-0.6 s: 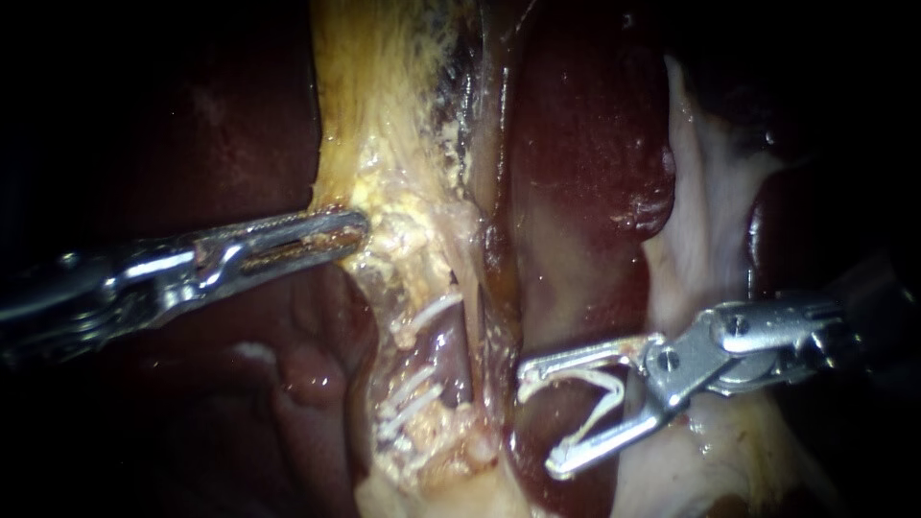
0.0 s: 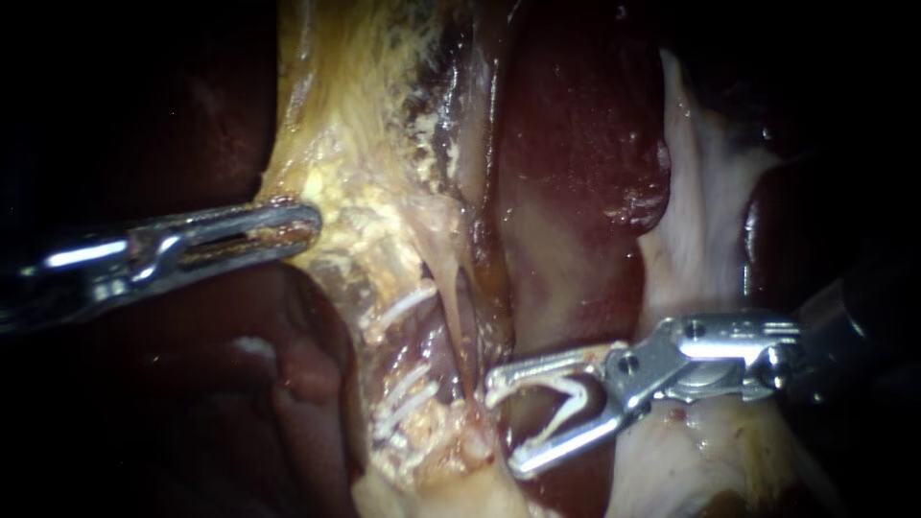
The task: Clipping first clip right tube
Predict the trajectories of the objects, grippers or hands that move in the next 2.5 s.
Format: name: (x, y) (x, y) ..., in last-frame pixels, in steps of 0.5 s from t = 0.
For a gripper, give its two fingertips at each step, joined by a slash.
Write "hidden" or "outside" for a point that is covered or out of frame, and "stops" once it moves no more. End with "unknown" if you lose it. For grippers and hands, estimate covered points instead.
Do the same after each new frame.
white surgical clip: (543, 406) (518, 383) (471, 381) (469, 388) (467, 396) (466, 401)
yellowish gallbladder: (387, 152) (366, 150) stops
left gripper: (318, 217)/(317, 235) (296, 220)/(294, 239) stops
right gripper: (486, 378)/(514, 469) (471, 355)/(491, 430) (429, 354)/(443, 429) (426, 364)/(444, 438) (424, 373)/(445, 446) (422, 381)/(446, 453)

